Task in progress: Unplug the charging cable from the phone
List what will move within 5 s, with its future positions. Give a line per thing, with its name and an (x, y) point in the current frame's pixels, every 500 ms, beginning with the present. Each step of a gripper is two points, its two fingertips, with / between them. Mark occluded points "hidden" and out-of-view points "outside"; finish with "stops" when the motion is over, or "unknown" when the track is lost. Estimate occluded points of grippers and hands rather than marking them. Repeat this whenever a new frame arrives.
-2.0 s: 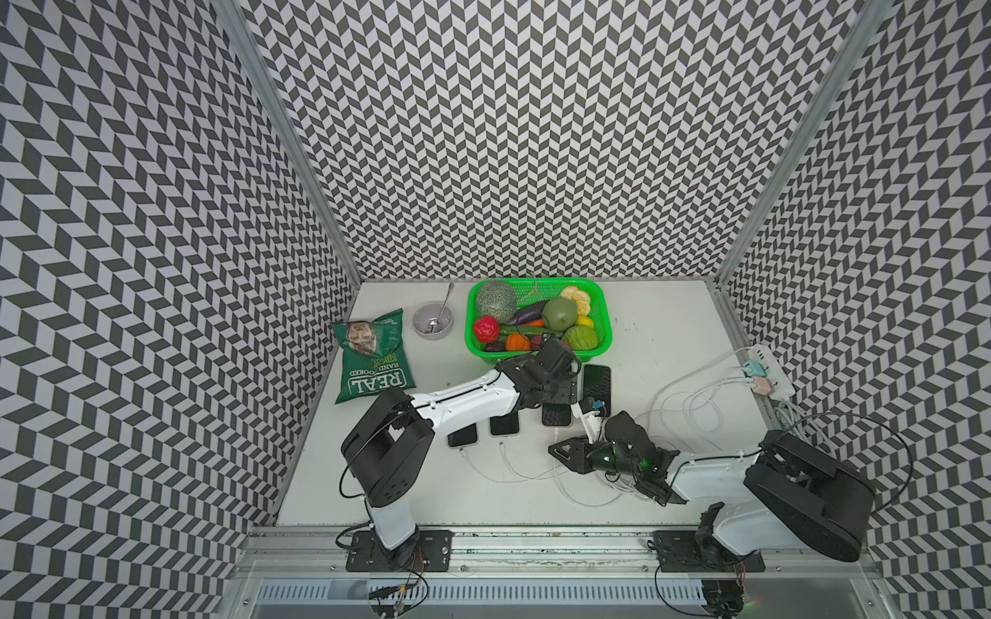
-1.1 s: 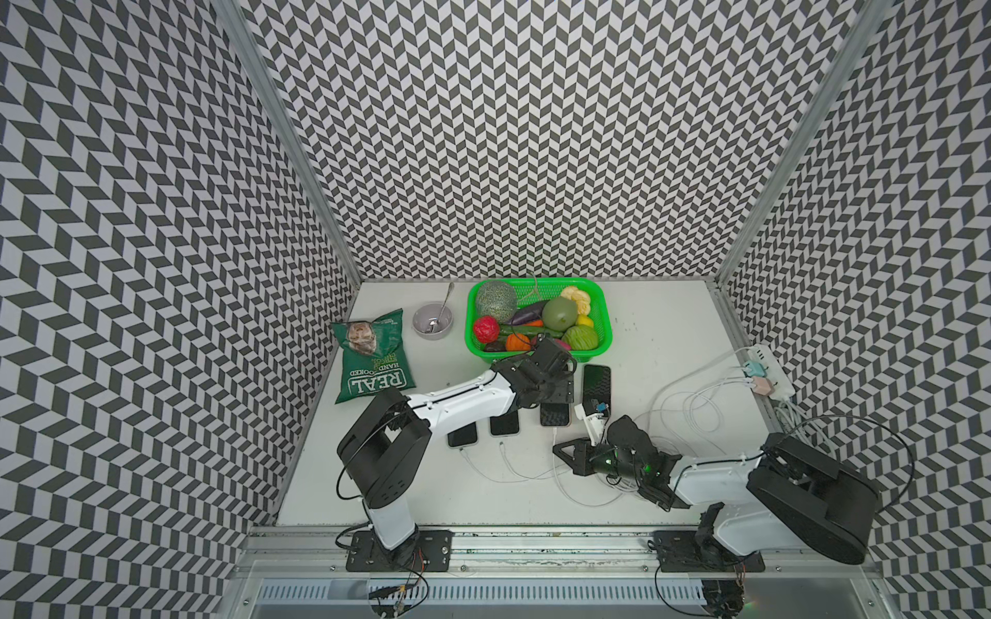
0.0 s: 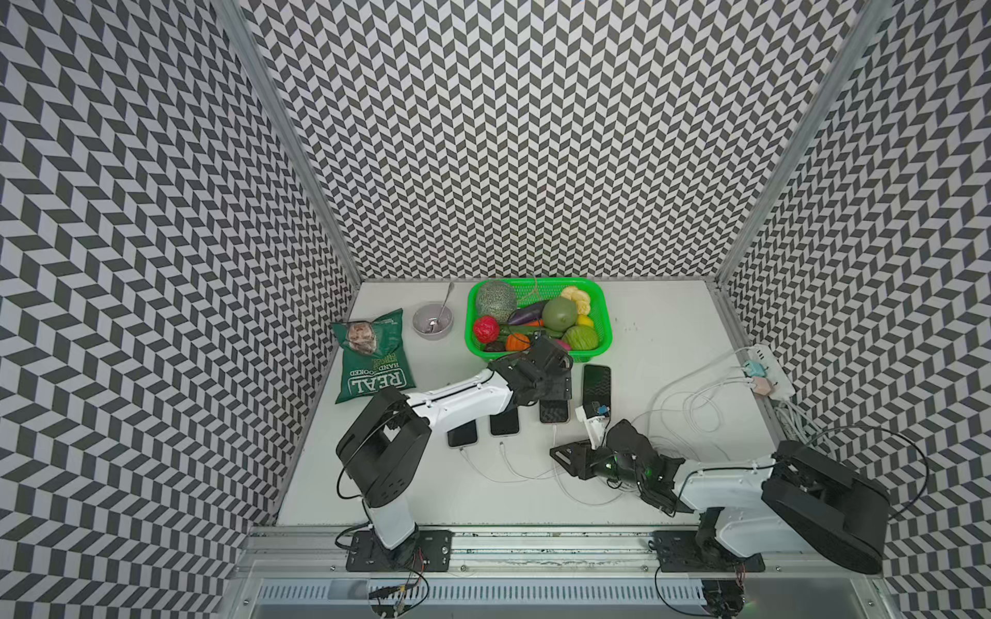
robot's left gripper: (540, 383)/(569, 383) (541, 381)/(570, 381) (541, 381)/(570, 381) (537, 378)/(566, 378) (536, 380)/(565, 379) (539, 389)/(567, 390) (542, 393)/(571, 395) (542, 393)/(570, 396) (543, 395)/(579, 399) (571, 380)/(610, 386) (580, 383)/(617, 391)
robot's right gripper: (549, 453)/(559, 451) (548, 452)/(554, 450) (549, 451)/(550, 450) (549, 460)/(550, 459) (545, 468)/(551, 465) (553, 456)/(565, 450) (579, 450)/(598, 444) (590, 442)/(611, 437) (597, 432)/(619, 429) (608, 416)/(634, 417) (622, 410)/(652, 414)

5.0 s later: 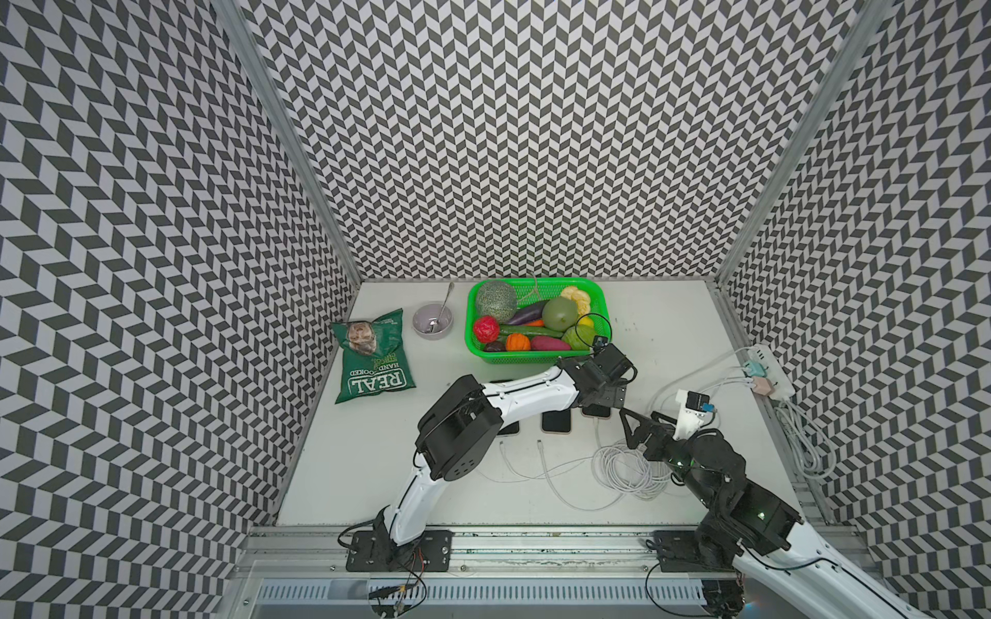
robot's right gripper: (622, 410)/(652, 414) (624, 408)/(655, 413) (624, 408)/(655, 412) (624, 408)/(654, 412) (624, 408)/(654, 412) (618, 410)/(648, 414) (605, 428)/(632, 429) (597, 437)/(619, 438) (594, 436)/(615, 437) (594, 438)/(609, 439) (594, 439)/(606, 439)

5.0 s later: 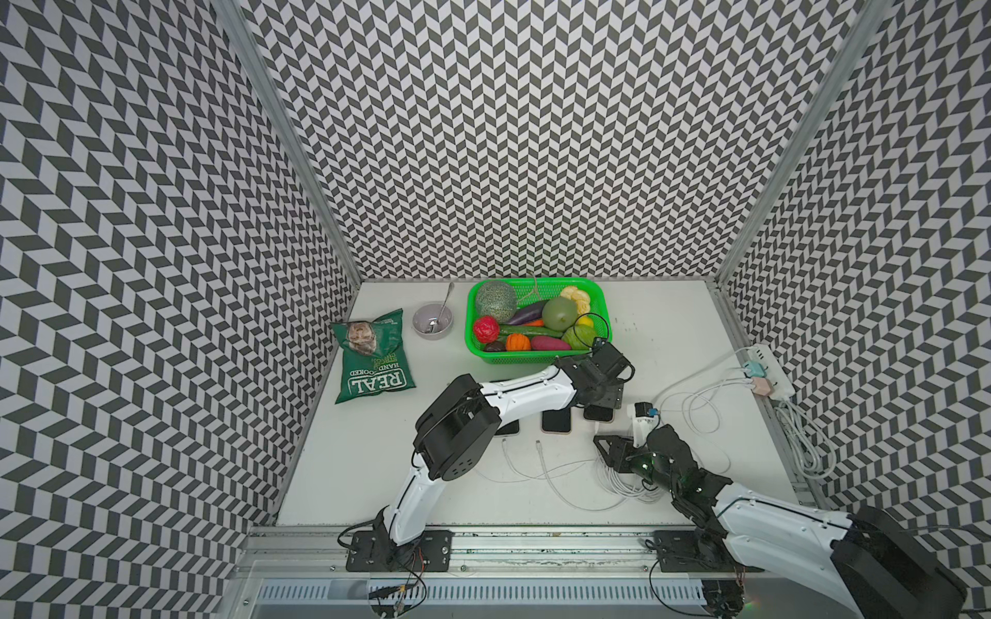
robot's right gripper: (594, 439)/(606, 439) (592, 439)/(601, 439) (591, 437)/(598, 437) (593, 438)/(595, 438) (594, 439)/(595, 439) (595, 442)/(596, 442) (593, 447)/(596, 447) (589, 444)/(604, 443) (596, 436)/(620, 436) (606, 429)/(631, 430) (612, 424)/(639, 427)

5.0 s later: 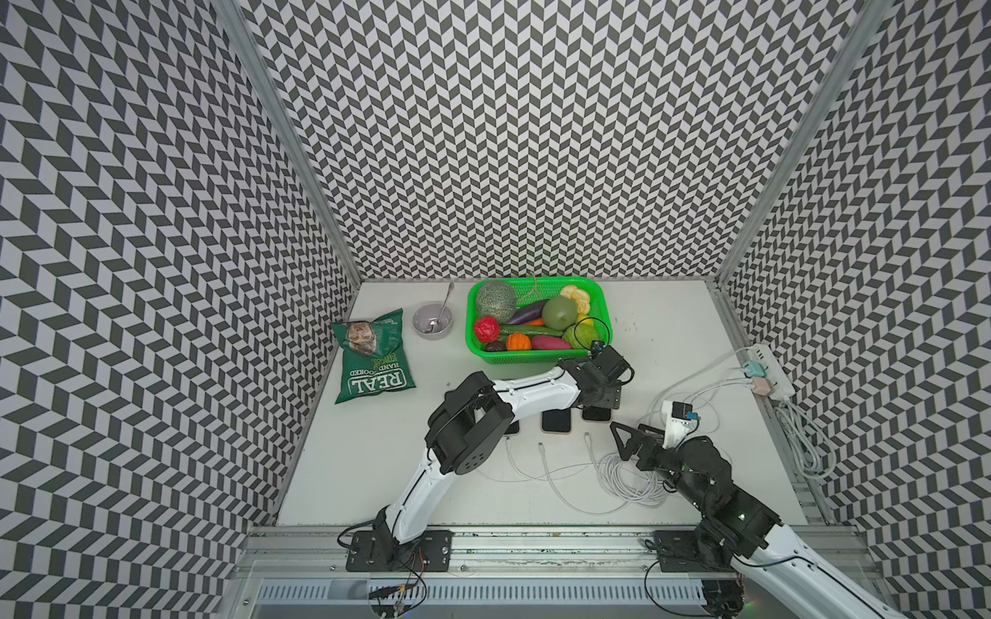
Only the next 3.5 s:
robot's left gripper: (586, 390)/(614, 394) (585, 391)/(615, 396) (583, 391)/(620, 398) (570, 371)/(608, 378) (479, 338)/(520, 335) (401, 347)/(440, 335) (382, 368)/(420, 358) (399, 359)/(436, 358)
robot's right gripper: (612, 424)/(639, 427) (613, 425)/(640, 427) (613, 418)/(643, 421) (618, 395)/(651, 400) (645, 374)/(685, 385) (669, 363)/(713, 377) (670, 357)/(713, 367) (663, 349)/(704, 356)

